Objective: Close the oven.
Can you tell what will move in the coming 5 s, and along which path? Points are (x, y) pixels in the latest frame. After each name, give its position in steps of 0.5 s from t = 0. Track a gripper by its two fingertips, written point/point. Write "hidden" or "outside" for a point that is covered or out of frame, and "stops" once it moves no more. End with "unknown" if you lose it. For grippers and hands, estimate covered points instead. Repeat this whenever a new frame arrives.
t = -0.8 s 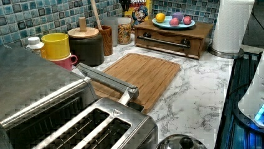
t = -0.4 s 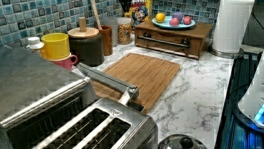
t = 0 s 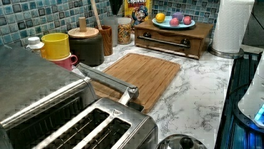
glass oven door with metal handle: (101, 88) (101, 88) (101, 88) (101, 88) (101, 88) (101, 88) (101, 88) (101, 88) (100, 86) (97, 83) (91, 78)
black robot gripper: (114, 14)/(116, 14) (119, 26)/(121, 26) (120, 40)/(123, 41) (115, 53)/(118, 54) (112, 66)/(115, 68) (112, 78)/(115, 79) (107, 78)/(111, 79) (105, 81)/(109, 82) (105, 80)/(108, 82) (100, 75)/(103, 77) (92, 69)/(96, 70)

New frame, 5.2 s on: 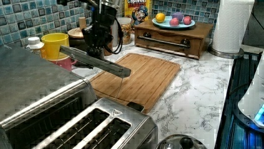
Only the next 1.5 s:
glass oven door with metal handle: (88, 76) (75, 72) (70, 71) (69, 72)
black robot gripper: (89, 67)/(93, 68) (73, 62)/(77, 62) (69, 49)/(73, 50) (62, 43)/(67, 43)

